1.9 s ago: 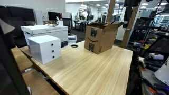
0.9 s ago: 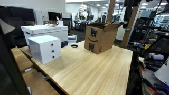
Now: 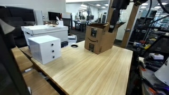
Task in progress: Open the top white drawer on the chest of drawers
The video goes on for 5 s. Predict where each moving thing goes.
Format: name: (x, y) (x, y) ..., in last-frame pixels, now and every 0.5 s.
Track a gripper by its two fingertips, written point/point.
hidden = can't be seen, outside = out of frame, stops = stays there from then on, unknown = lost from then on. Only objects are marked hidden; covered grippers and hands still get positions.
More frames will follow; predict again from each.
gripper: (112, 30)/(110, 32) (100, 31)/(96, 34) (87, 33)/(81, 37) (82, 34)/(75, 38) (82, 34)/(75, 38) (73, 38)/(65, 43) (64, 41)/(54, 46) (59, 42)/(48, 46) (58, 42)/(48, 46) (58, 43)/(48, 48) (58, 44)/(50, 48)

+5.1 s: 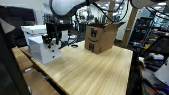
gripper: (57, 45)/(50, 48) (54, 46)/(51, 48) (54, 47)/(54, 47) (56, 46)/(52, 48) (57, 43)/(49, 46) (58, 43)/(47, 47) (58, 44)/(47, 48) (57, 45)/(46, 48) (55, 46)/(48, 48) (53, 47)/(51, 48) (53, 47)/(51, 48)

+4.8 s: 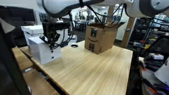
small white chest of drawers: (44, 50) (44, 50) (46, 50) (47, 50) (49, 50) (58, 50) (64, 51) (70, 52) (72, 52) stops
white drawer with black knob: (45, 43) (45, 43) (47, 43) (48, 43) (50, 43) (59, 44) (68, 47) (76, 49) (78, 50) stops
gripper: (53, 47)/(51, 48) (53, 47)/(51, 48) (55, 47)/(53, 48) (55, 47)/(53, 48) (58, 48)/(56, 48) (69, 48)/(67, 49) (80, 52)/(79, 53) (85, 54)/(83, 54) (86, 55)/(84, 56) (89, 57)/(85, 59) (92, 49)/(81, 52)

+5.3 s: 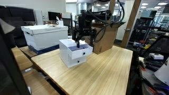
white drawer with black knob: (79, 50) (79, 50) (79, 50) (79, 50) (79, 50) (77, 48) (77, 47) (77, 47) (78, 48) (80, 49) (80, 49)
gripper: (91, 45)/(79, 48) (86, 44)/(79, 46) (82, 48)/(79, 48) (79, 48)/(79, 48) (78, 49)/(78, 49) (77, 46)/(77, 46) (77, 46)/(77, 46) (79, 48)/(79, 48) (82, 50)/(82, 50) (84, 50)/(84, 50) (84, 51)/(84, 51)

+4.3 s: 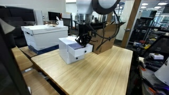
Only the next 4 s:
gripper: (84, 50)/(84, 50) (84, 51)/(84, 51) (84, 51)/(84, 51) (83, 47)/(81, 48) (84, 38)/(77, 39) (90, 33)/(83, 36) (96, 31)/(92, 33) (104, 27)/(101, 29) (113, 25)/(109, 27)

